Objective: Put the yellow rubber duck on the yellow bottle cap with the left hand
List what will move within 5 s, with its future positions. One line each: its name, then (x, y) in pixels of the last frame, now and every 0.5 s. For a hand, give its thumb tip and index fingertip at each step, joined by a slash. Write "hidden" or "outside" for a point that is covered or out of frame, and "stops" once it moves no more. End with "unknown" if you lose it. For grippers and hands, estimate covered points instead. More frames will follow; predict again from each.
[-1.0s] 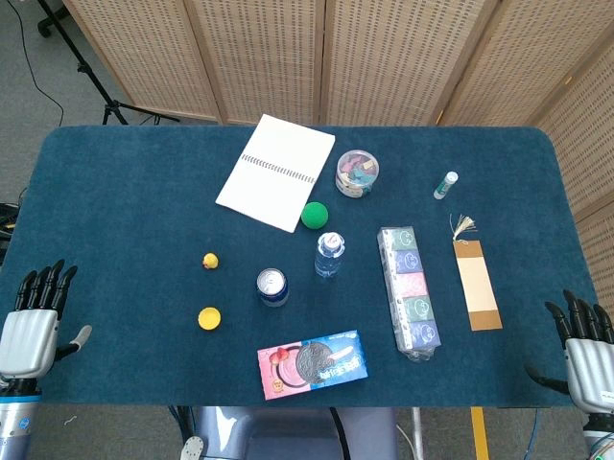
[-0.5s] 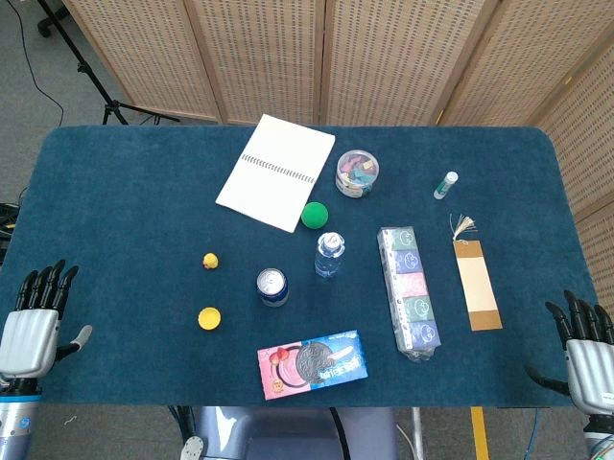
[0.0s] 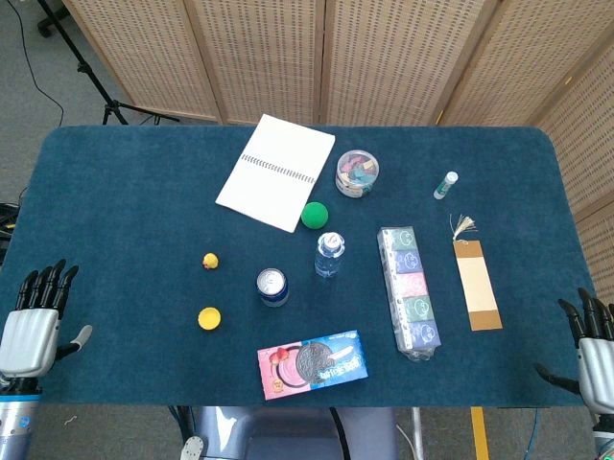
yellow rubber duck: (210, 261) (210, 261) (210, 261) (210, 261) (210, 261) (210, 261) (210, 261) (209, 263) (209, 263) (218, 283) (218, 297)
left robot hand: (90, 327)/(78, 266) (113, 307)/(107, 251) (166, 275)/(169, 233) (200, 273)/(204, 237) (203, 272)/(208, 241) (207, 274)/(211, 247) (209, 272)/(212, 249) (208, 270)/(210, 253) (208, 271)/(211, 253) (215, 291)/(220, 272) (213, 305)/(221, 287)

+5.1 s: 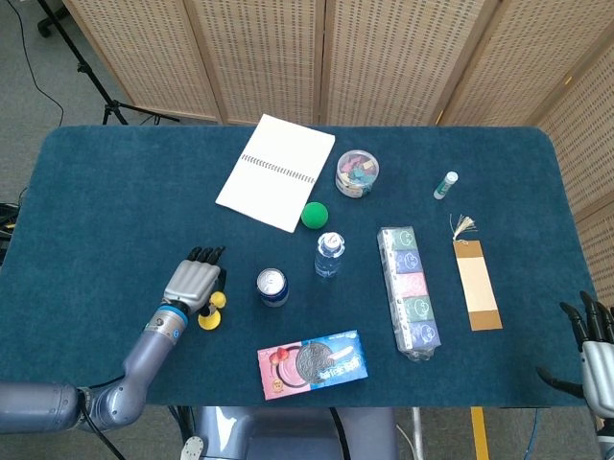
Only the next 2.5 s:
yellow rubber duck: (218, 300) (218, 308) (212, 313) stops
left robot hand: (213, 308)/(221, 289) (212, 315)/(220, 297) (207, 320)/(215, 303) (204, 323)/(214, 304) (205, 319)/(217, 288) (208, 287)/(220, 233)

